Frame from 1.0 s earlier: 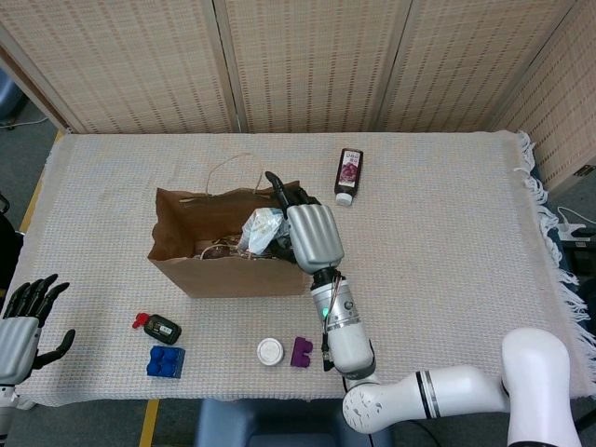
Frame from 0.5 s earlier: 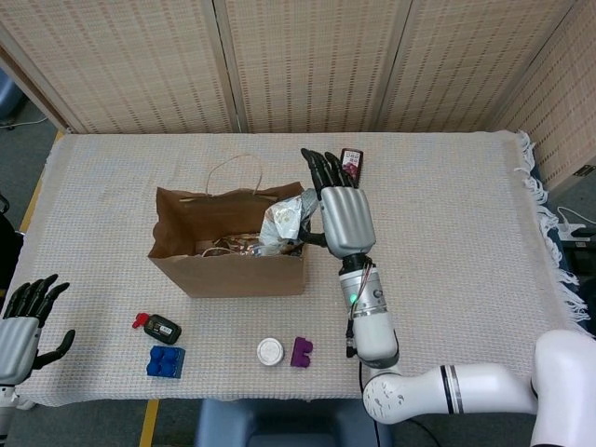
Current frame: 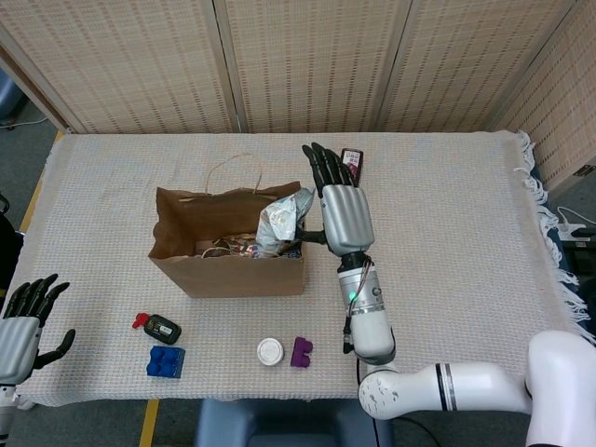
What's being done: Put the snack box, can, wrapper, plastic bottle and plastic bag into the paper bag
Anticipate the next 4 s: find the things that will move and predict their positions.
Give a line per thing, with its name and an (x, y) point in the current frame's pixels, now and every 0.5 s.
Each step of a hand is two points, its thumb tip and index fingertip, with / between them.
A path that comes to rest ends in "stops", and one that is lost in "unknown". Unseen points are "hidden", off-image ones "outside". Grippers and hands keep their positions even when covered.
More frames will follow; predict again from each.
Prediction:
crumpled silver-blue plastic bag: (282, 221) (265, 223) (263, 224) (269, 223) (261, 229) (249, 234) stops
right robot hand: (292, 231)/(304, 147) (269, 232)/(283, 150) (258, 225)/(282, 142) (265, 233)/(287, 154) (254, 222)/(285, 145) (262, 214)/(296, 143) (284, 229)/(308, 157) (398, 241)/(411, 170) (481, 325)/(487, 263)

